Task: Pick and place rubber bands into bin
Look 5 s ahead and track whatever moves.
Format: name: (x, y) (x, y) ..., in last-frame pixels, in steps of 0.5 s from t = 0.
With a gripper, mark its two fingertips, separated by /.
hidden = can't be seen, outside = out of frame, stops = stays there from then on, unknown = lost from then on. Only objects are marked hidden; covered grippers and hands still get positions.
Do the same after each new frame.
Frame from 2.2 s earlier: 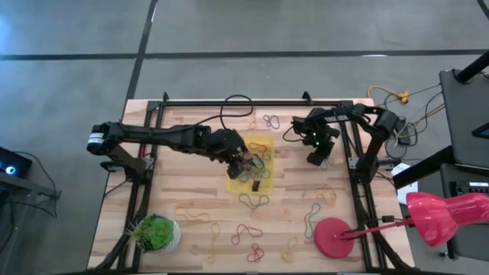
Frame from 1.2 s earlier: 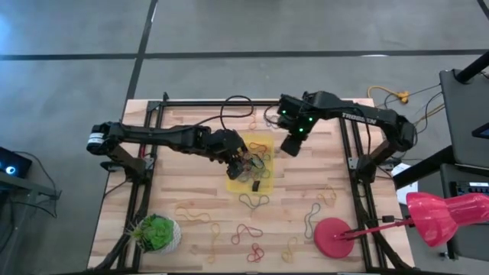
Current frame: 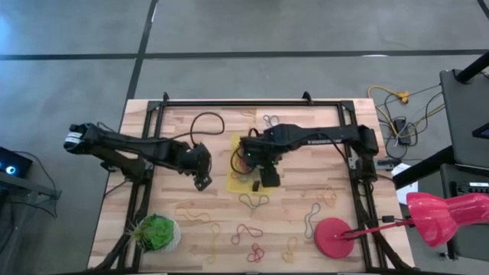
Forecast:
robot's left gripper: (202, 165)/(207, 174) (201, 170)/(207, 178) (208, 171)/(213, 180) (222, 144)/(226, 150) (220, 151)/(223, 156) (213, 166)/(216, 172) (210, 171)/(214, 177) (206, 175)/(211, 180) stops
robot's right gripper: (263, 171)/(262, 162) (291, 184)/(289, 176) (312, 201)/(312, 193) (312, 201)/(313, 193) (304, 186)/(305, 179) (292, 173)/(293, 167) (280, 161)/(283, 155) (276, 146)/(280, 142) (270, 136)/(274, 134) (253, 121)/(256, 118) (257, 113)/(260, 110)

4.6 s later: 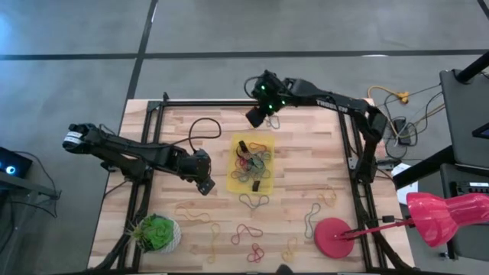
robot's left gripper: (205, 176)/(210, 181) (204, 174)/(210, 179) (205, 173)/(210, 178) (205, 172)/(211, 177) (206, 170)/(211, 175) (207, 166)/(213, 171) (209, 165)/(215, 169) stops
robot's right gripper: (251, 117)/(255, 114) (257, 114)/(260, 110) (259, 112)/(263, 108) (266, 114)/(269, 110) (268, 111)/(271, 107) (267, 101)/(271, 98) (267, 107)/(270, 105) (270, 118)/(274, 116) (272, 120)/(274, 116) (271, 118)/(272, 116) (264, 119)/(264, 119)

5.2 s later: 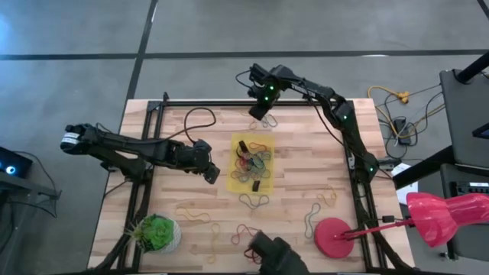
blue rubber band: (269, 121) (269, 121) (269, 121) (269, 121) (269, 120) (266, 120) (258, 132) (251, 148) (249, 157) stops
robot's left gripper: (212, 165)/(218, 169) (212, 165)/(218, 169) (213, 165)/(219, 169) (213, 165)/(219, 169) (213, 165)/(219, 169) (213, 165)/(219, 170) (213, 165)/(219, 170) (216, 168)/(221, 173) (219, 172)/(223, 178) (220, 163)/(224, 168) (217, 158)/(218, 164)
robot's right gripper: (258, 116)/(258, 116) (266, 112)/(267, 111) (262, 115)/(268, 113) (264, 117)/(268, 115) (268, 120)/(268, 120) (265, 114)/(265, 114) (257, 130)/(257, 130) (252, 134)/(253, 134) (247, 138)/(252, 132) (253, 116)/(260, 112) (246, 115)/(251, 115)

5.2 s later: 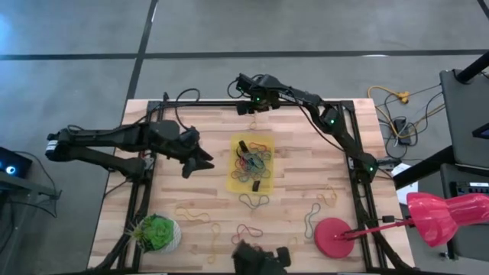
robot's left gripper: (214, 160)/(214, 166) (213, 160)/(214, 166) (225, 149)/(227, 154) (233, 134)/(237, 138) (241, 123)/(242, 129) (241, 107)/(242, 113) (231, 116)/(234, 122) (219, 124)/(223, 130) (206, 117)/(210, 123) stops
robot's right gripper: (253, 112)/(257, 112) (251, 120)/(260, 118) (255, 123)/(262, 120) (264, 121)/(271, 114) (286, 125)/(294, 118) (292, 134)/(300, 128) (266, 125)/(275, 122) (250, 118)/(258, 115) (254, 123)/(261, 120) (250, 115)/(257, 113) (245, 120)/(251, 120)

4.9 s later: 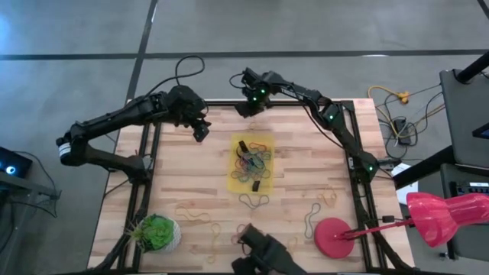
orange rubber band: (251, 119) (258, 116) (263, 115) (268, 114) (272, 114) (272, 114) (273, 114) (272, 114) (271, 114) (266, 107) hidden
robot's right gripper: (244, 118)/(249, 116) (248, 122)/(253, 122) (265, 122)/(271, 121) (272, 109)/(278, 107) (270, 113)/(272, 108) (267, 116)/(269, 111) (269, 118)/(270, 113) (267, 115)/(269, 110) (269, 120)/(269, 120) (257, 109)/(257, 109) (253, 133)/(253, 133)

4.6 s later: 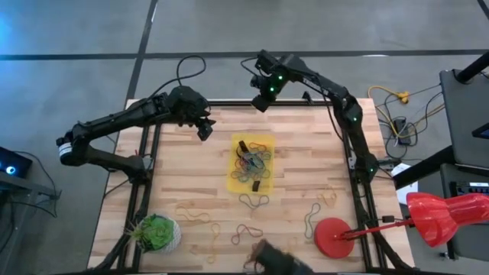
orange rubber band: (265, 105) hidden hidden (253, 156) stops
robot's left gripper: (211, 115)/(215, 121) (212, 114)/(216, 120) (212, 124)/(216, 130) (212, 149)/(215, 155) (212, 184)/(213, 190) (198, 214)/(197, 222) (197, 210)/(196, 218) (200, 207)/(201, 216) (200, 209)/(201, 217) (199, 211)/(200, 219) (202, 216)/(202, 217)
robot's right gripper: (256, 111)/(256, 111) (253, 137)/(254, 137) (254, 156)/(258, 149) (273, 184)/(272, 174) (288, 193)/(292, 182) stops

